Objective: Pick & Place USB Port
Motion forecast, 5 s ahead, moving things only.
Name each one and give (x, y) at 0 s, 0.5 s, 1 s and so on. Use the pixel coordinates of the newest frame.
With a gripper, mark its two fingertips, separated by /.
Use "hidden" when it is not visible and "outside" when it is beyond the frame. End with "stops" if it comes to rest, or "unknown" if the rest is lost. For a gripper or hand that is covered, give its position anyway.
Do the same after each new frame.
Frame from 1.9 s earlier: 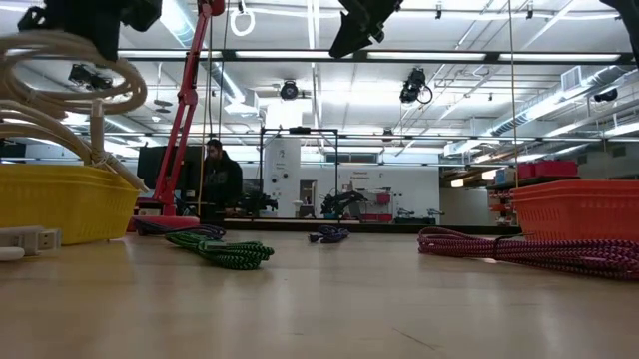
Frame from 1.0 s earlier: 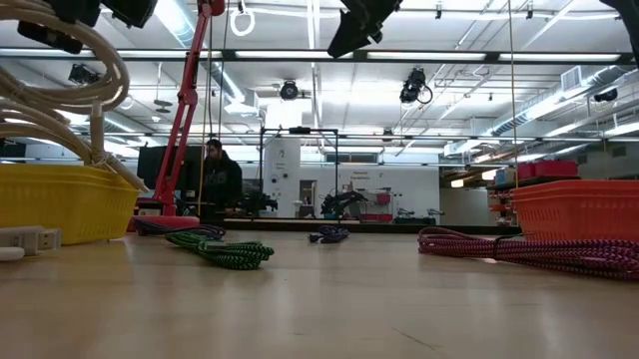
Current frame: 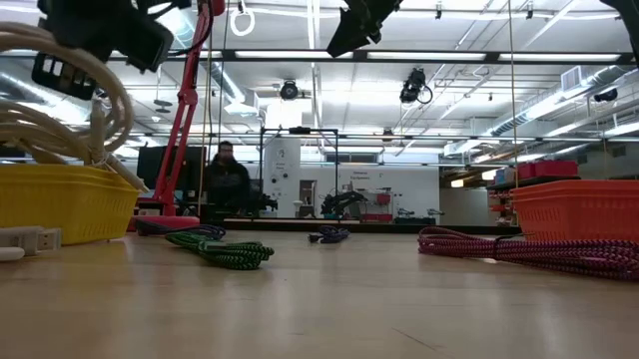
white coiled USB cable: (52, 90) (46, 99) (44, 113) (44, 118) stops
robot's left gripper: (61, 55)/(63, 48) (57, 65)/(59, 59) (52, 79)/(64, 52) (60, 86)/(69, 65) (55, 99)/(64, 81) (73, 116)/(81, 102) (189, 76)/(195, 58) (257, 26)/(257, 15) (257, 22)/(256, 13) (276, 2)/outside (283, 4)/outside
robot's right gripper: (328, 52)/(332, 55) (328, 52)/(332, 55) (328, 51)/(332, 55) (328, 51)/(332, 55) (328, 51)/(332, 55) (328, 51)/(332, 55) (328, 51)/(332, 55) (350, 56)/(350, 66) (412, 57)/(416, 75) (637, 81)/(614, 101) outside

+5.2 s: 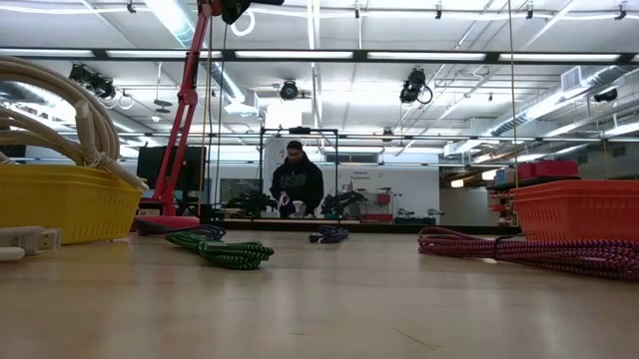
white coiled USB cable: hidden hidden hidden hidden hidden (524, 75) (411, 1) (379, 2) (374, 3) stops
robot's left gripper: (283, 4)/outside (283, 6)/outside (283, 6)/outside (281, 9)/outside (279, 11)/(281, 2) (286, 3)/outside outside outside outside outside outside
robot's right gripper: outside outside outside outside outside (475, 70)/(475, 71) outside outside (382, 1)/(383, 3) (382, 2)/(382, 3) (383, 7)/(384, 8)

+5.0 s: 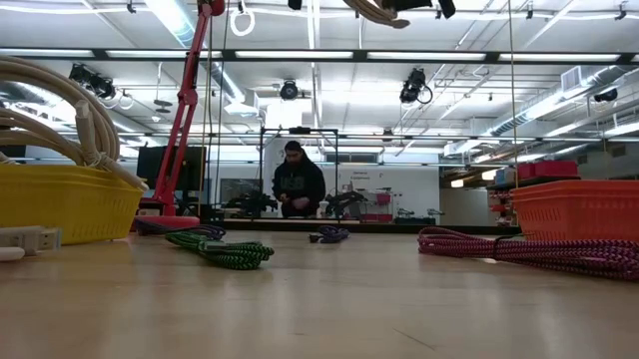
white coiled USB cable: (373, 4) (387, 2) (381, 2) (375, 2) (370, 3) (363, 8) (330, 20) (254, 47) (158, 81) (125, 102) (123, 108)
robot's left gripper: outside outside outside outside outside (329, 8)/(331, 6) (295, 17)/(297, 15) (232, 25)/(233, 22) (134, 54)/(135, 52) (123, 64)/(122, 63) (128, 71)/(126, 70)
robot's right gripper: (383, 7)/(384, 8) outside (390, 1)/(391, 2) outside outside (386, 6)/(389, 10) (395, 13)/(398, 16) (408, 37)/(411, 40) (409, 40)/(412, 43) (408, 49)/(412, 51) (400, 58)/(403, 61)

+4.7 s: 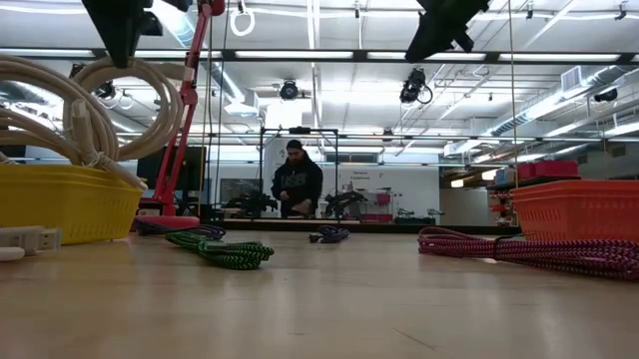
white coiled USB cable: (43, 120) (42, 120) (32, 116) (18, 116) (8, 136) hidden hidden hidden hidden hidden hidden
white coiled USB cable: (124, 109) (123, 108) (116, 105) (68, 119) (41, 134) (23, 134) (16, 124) (23, 129) (38, 151) stops
yellow plastic basket: (64, 203) (64, 203) (62, 202) (48, 200) (28, 201) (17, 201) stops
white coiled USB cable: (45, 154) (44, 154) (34, 154) (16, 156) hidden hidden hidden hidden hidden hidden hidden
white cable with USB plugs: (20, 242) (20, 242) (20, 242) (20, 242) (10, 242) (4, 241) stops
robot's left gripper: (122, 69)/(120, 67) (126, 70)/(123, 69) (113, 64)/(110, 62) (63, 81)/(60, 79) (28, 109)/(23, 106) (39, 112)/(15, 98) outside outside (39, 62)/(31, 46) (40, 68)/(31, 53) (48, 81)/(42, 69)
robot's right gripper: (405, 59)/(408, 62) (399, 56)/(402, 59) (398, 56)/(402, 59) (397, 55)/(401, 58) (396, 52)/(399, 56) (395, 51)/(399, 54) (397, 52)/(400, 55) (397, 53)/(401, 56) (397, 53)/(401, 56) (397, 53)/(400, 56) (384, 54)/(387, 59)

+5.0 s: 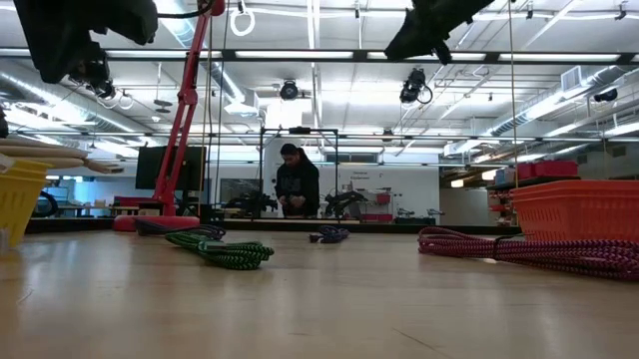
white coiled USB cable: (38, 156) (38, 156) (38, 156) (38, 156) (37, 154) (32, 149) (19, 128) (7, 110) (4, 101) stops
yellow plastic basket: (14, 201) (14, 201) (14, 201) (14, 201) (13, 200) (7, 194) (5, 189) stops
robot's left gripper: (48, 81)/(42, 69) (86, 115)/(85, 115) (68, 154)/(67, 154) (89, 159)/(87, 158) (64, 180)/(62, 179) (50, 182)/(45, 175) outside outside outside outside outside
robot's right gripper: (384, 54)/(387, 59) (364, 30)/(366, 36) (360, 16)/(362, 23) (360, 14)/(361, 21) (359, 12)/(361, 19) (358, 6)/(360, 13) stops

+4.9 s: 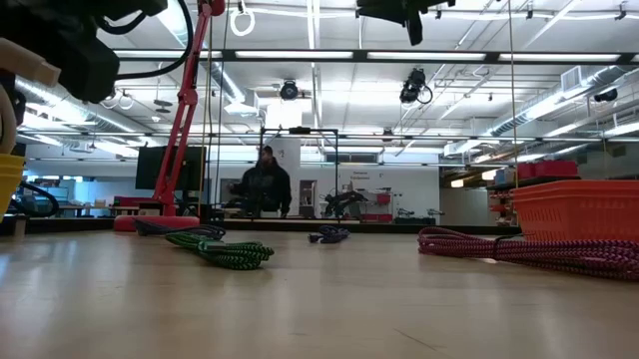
white coiled USB cable: hidden hidden hidden hidden hidden hidden hidden hidden hidden (3, 140) (8, 118)
white coiled USB cable: (4, 101) (5, 103) (5, 104) (5, 105) (5, 106) (6, 107) (7, 110) (7, 119) (6, 130) (8, 133) (30, 138)
yellow plastic basket: (5, 186) (5, 186) (5, 186) (5, 186) (5, 186) (5, 186) (5, 186) (8, 192) (11, 199) (16, 202) (32, 201)
robot's left gripper: outside outside outside outside outside outside outside outside outside outside (24, 195)/(22, 194)

